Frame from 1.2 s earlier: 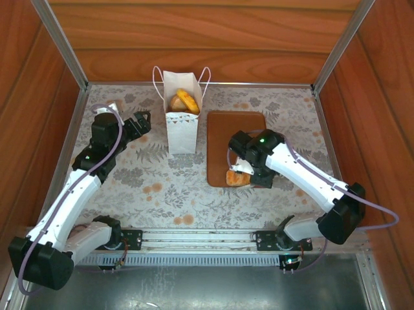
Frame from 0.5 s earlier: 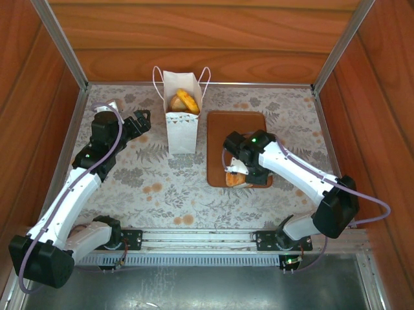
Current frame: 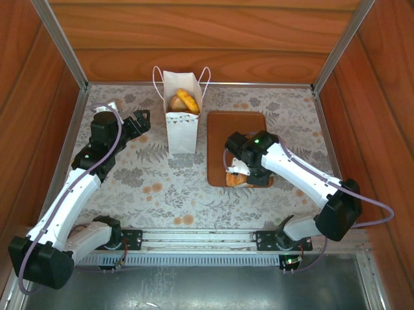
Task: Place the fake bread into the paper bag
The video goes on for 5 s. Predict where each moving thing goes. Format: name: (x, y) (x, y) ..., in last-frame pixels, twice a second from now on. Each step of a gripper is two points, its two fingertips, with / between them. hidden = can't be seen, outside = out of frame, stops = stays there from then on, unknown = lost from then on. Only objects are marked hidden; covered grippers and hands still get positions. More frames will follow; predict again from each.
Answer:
orange-topped fake bread: (240, 178) (241, 179) (220, 145) (199, 111) (185, 88) hidden hidden hidden hidden hidden hidden
metal tongs with white tips: (252, 176) (254, 176) (237, 149) (221, 121) (210, 103) (213, 103) (216, 104) (224, 108) (238, 134) (249, 158) (250, 171)
robot's left gripper: (128, 121)/(147, 112) (127, 122)/(147, 113) (130, 113)/(149, 104) (146, 96)/(158, 89) (156, 85)/(157, 84) (155, 84)/(155, 84) (154, 85)/(156, 84) (145, 87)/(152, 82) (128, 107)/(140, 99) (117, 147)/(135, 134) (117, 155)/(135, 141)
robot's right gripper: (262, 181)/(264, 172) (265, 185)/(267, 175) (251, 165)/(255, 156) (234, 140)/(240, 132) (215, 109)/(221, 103) (213, 116)/(222, 107) (213, 113)/(223, 104) (226, 119)/(237, 110) (243, 140)/(256, 134) (245, 163)/(257, 160) (245, 175)/(258, 175)

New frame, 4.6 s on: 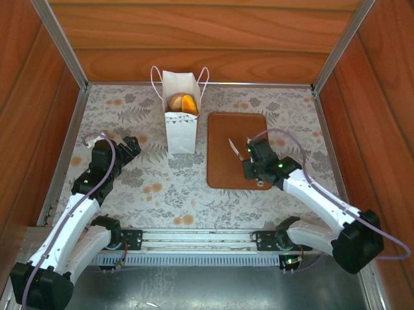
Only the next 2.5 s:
metal tongs with white tips: (250, 160) (250, 173) (248, 179) stops
robot's left gripper: (117, 152)/(135, 138) (117, 155)/(134, 141) (114, 155)/(131, 140) (89, 145)/(109, 129) (87, 144)/(111, 136) (97, 145)/(121, 139)
robot's right gripper: (245, 166)/(257, 164) (244, 178)/(259, 178) (241, 178)/(263, 181) (258, 152)/(283, 156) (273, 143)/(296, 148) (265, 139)/(286, 141)

